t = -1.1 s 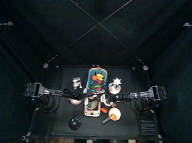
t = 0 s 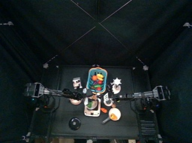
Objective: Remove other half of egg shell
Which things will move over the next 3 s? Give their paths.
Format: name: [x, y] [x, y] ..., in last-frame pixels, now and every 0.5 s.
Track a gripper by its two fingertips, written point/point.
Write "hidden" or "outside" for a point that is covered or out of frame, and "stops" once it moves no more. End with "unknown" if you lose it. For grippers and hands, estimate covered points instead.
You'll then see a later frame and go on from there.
brown egg shell half: [95, 97] [95, 97] [94, 97] [91, 96] [87, 94] [84, 94] [84, 97]
left gripper: [94, 95]/[95, 100] [94, 95]/[95, 100] [93, 95]/[94, 100] [91, 94]/[91, 99] [86, 92]/[86, 97] [84, 91]/[84, 96] [84, 95]/[84, 99]

